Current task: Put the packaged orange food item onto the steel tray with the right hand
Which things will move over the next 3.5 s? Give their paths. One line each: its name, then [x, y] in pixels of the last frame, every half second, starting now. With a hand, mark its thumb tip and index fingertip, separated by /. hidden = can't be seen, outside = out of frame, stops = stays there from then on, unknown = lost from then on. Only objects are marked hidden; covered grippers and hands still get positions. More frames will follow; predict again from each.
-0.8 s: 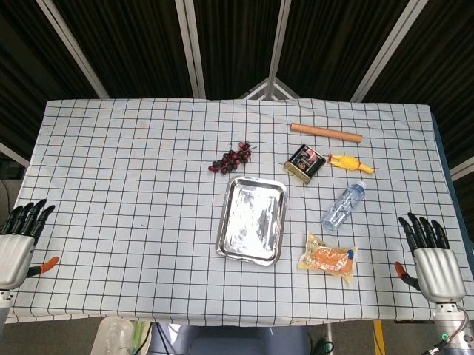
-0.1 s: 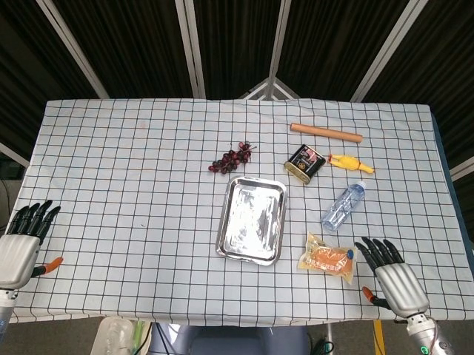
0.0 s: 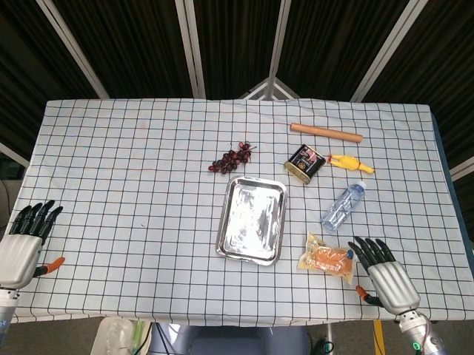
packaged orange cake: [328, 259] [328, 259] [328, 259] [329, 259] [320, 255] [286, 244] [256, 226] [255, 227]
right robot hand: [357, 286]/[348, 242] [334, 283]/[325, 239] [328, 280]/[320, 237] [326, 272]/[320, 237] [318, 268]/[312, 234] [286, 255]/[276, 221] [258, 237]/[247, 203] [266, 240]/[258, 195]

